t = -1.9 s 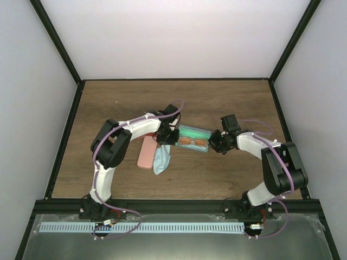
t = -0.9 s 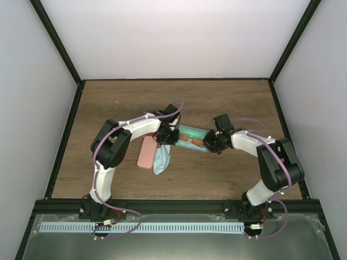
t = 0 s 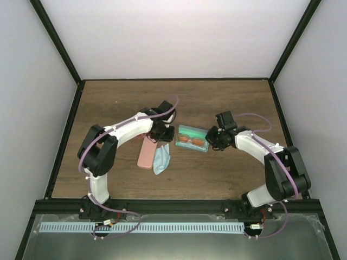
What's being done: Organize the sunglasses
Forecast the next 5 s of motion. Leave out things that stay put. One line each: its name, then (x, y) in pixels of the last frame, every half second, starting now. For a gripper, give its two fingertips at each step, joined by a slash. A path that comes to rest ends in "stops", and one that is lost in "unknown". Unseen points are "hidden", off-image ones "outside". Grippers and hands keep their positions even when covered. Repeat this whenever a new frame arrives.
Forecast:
blue-green glasses case: (193, 139) (193, 139) (193, 139) (194, 139) (194, 139) (194, 139) (194, 139) (194, 139) (193, 142) (192, 145) (190, 146)
orange sunglasses: (191, 140) (191, 140) (192, 141) (193, 141) (193, 141) (193, 141) (193, 141) (193, 142) (191, 145) (189, 148) (188, 148)
robot's left gripper: (167, 140)/(171, 140) (168, 134)/(172, 135) (173, 139)/(177, 140) (172, 139)/(176, 140) (172, 135)/(175, 136) (188, 142)/(189, 142) (191, 155)/(192, 155) (192, 153)/(193, 153) (186, 154)/(187, 154) (175, 154)/(175, 154) (180, 153)/(180, 153)
robot's right gripper: (207, 140)/(208, 140) (209, 138)/(209, 138) (210, 139)/(210, 139) (209, 138)/(209, 139) (203, 119)/(203, 119) (199, 116)/(199, 116) (197, 120)/(197, 120) (197, 127)/(197, 127) (196, 132)/(196, 132) (196, 136)/(196, 136) (196, 137)/(196, 137)

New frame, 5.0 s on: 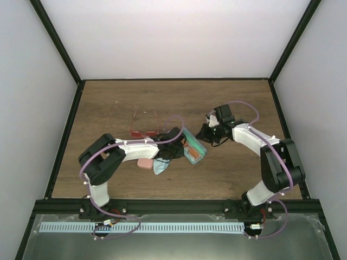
blue-green glasses case: (190, 146) (189, 148) (188, 149) (187, 151) (186, 151) (186, 151) (188, 151) (199, 150) (212, 146) stops
robot's left gripper: (180, 153)/(180, 153) (179, 152)/(179, 152) (177, 152)/(178, 152) (175, 152)/(175, 152) (169, 149)/(169, 148) (150, 131)/(152, 130) (140, 134)/(142, 133) (143, 138)/(147, 136) (142, 144)/(158, 144) (147, 142)/(157, 143) (145, 142)/(161, 144)
robot's right gripper: (196, 137)/(196, 137) (193, 143)/(194, 143) (192, 145)/(192, 145) (187, 151)/(187, 151) (184, 145)/(184, 145) (178, 135)/(194, 136) (177, 149)/(192, 146) (194, 145)/(207, 144) (202, 141)/(220, 141) (201, 137)/(219, 137) (201, 137)/(218, 137)

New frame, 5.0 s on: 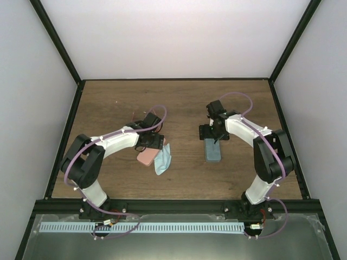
pink glasses case: (151, 151) (151, 151) (152, 151) (155, 148) (165, 136) (160, 141) (157, 158) (157, 158) (157, 158) (157, 158) (157, 153)
light blue cloth: (163, 159) (163, 159) (163, 159) (164, 157) (171, 143) (174, 143) (173, 149) stops
robot's left gripper: (145, 142)/(161, 144) (147, 140)/(163, 145) (147, 144)/(161, 149) (151, 143)/(164, 146) (163, 132)/(174, 131) (156, 138)/(169, 138) (152, 153)/(167, 155) (151, 152)/(167, 155) (150, 151)/(167, 154) (150, 155)/(165, 158) (151, 155)/(164, 157)
robot's right gripper: (201, 137)/(218, 137) (201, 137)/(219, 137) (201, 137)/(219, 137) (197, 133)/(213, 135) (184, 132)/(192, 136) (182, 129)/(190, 133) (183, 133)/(192, 136) (183, 133)/(192, 137) (183, 134)/(192, 138) (183, 136)/(193, 139) (184, 137)/(193, 140)

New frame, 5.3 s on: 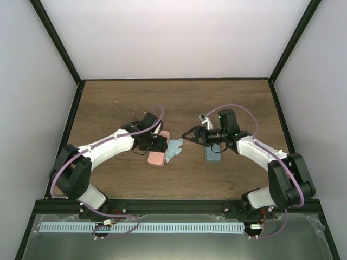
pink glasses case: (159, 148) (174, 139) (181, 135) (189, 131) (190, 128) (191, 125) (191, 123) (192, 120) (193, 121) (193, 121) (193, 124)
robot's left gripper: (153, 147)/(167, 148) (170, 140)/(180, 137) (181, 135)/(187, 131) (187, 133)/(191, 127) (189, 129)/(192, 124) (189, 127)/(192, 121) (190, 126)/(192, 118) (190, 122)/(191, 114) (188, 121)/(190, 111) (185, 120)/(187, 110) (190, 118)/(191, 112)
robot's right gripper: (183, 136)/(191, 140) (189, 128)/(193, 131) (193, 128)/(194, 132) (194, 128)/(193, 129) (194, 124)/(193, 124) (194, 122)/(193, 123) (195, 122)/(194, 122) (198, 120)/(197, 120) (196, 118)/(196, 117) (196, 128)/(197, 128) (194, 144)/(199, 146)

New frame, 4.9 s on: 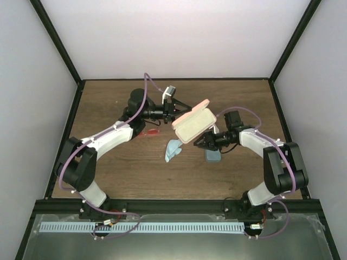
blue-green glasses case: (213, 146) (213, 146) (214, 146) (220, 147) (224, 147) stops
pink glasses case: (194, 122) (189, 137) (190, 142) (198, 140) (200, 137) (198, 136) stops
robot's left gripper: (190, 116)/(191, 110) (185, 131)/(189, 127) (189, 132)/(195, 128) (198, 132)/(204, 128) (194, 135)/(203, 133) (190, 125)/(202, 125) (181, 111)/(191, 110) (172, 132)/(182, 133) (165, 145)/(176, 147) (167, 154)/(174, 156) (163, 154)/(172, 156)
robot's right gripper: (194, 144)/(198, 146) (207, 133)/(215, 137) (207, 132)/(215, 136) (206, 131)/(214, 135) (206, 131)/(214, 135) (205, 132)/(214, 136) (207, 128)/(210, 129) (204, 131)/(207, 133) (196, 132)/(199, 133) stops

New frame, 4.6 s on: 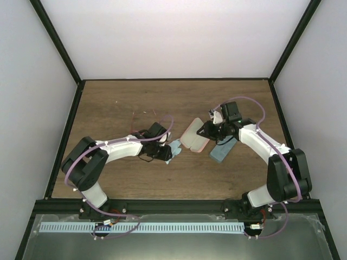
light blue cloth: (173, 149) (173, 149) (173, 149) (172, 150) (177, 144) (186, 135) (196, 125) (197, 122) (198, 118) stops
robot's left gripper: (166, 156)/(172, 157) (162, 157)/(171, 157) (163, 162)/(170, 162) (166, 160)/(166, 160) (172, 145)/(173, 145) (195, 131)/(195, 131) (195, 119)/(195, 119) (197, 112)/(198, 112) (199, 110)/(199, 110) stops
robot's right gripper: (197, 133)/(200, 134) (197, 134)/(200, 135) (198, 136)/(201, 137) (198, 137)/(201, 138) (197, 136)/(201, 137) (204, 125)/(211, 129) (215, 143)/(215, 154) (214, 137)/(208, 152) (207, 126)/(202, 137) (205, 121)/(202, 126) (207, 120)/(202, 128)

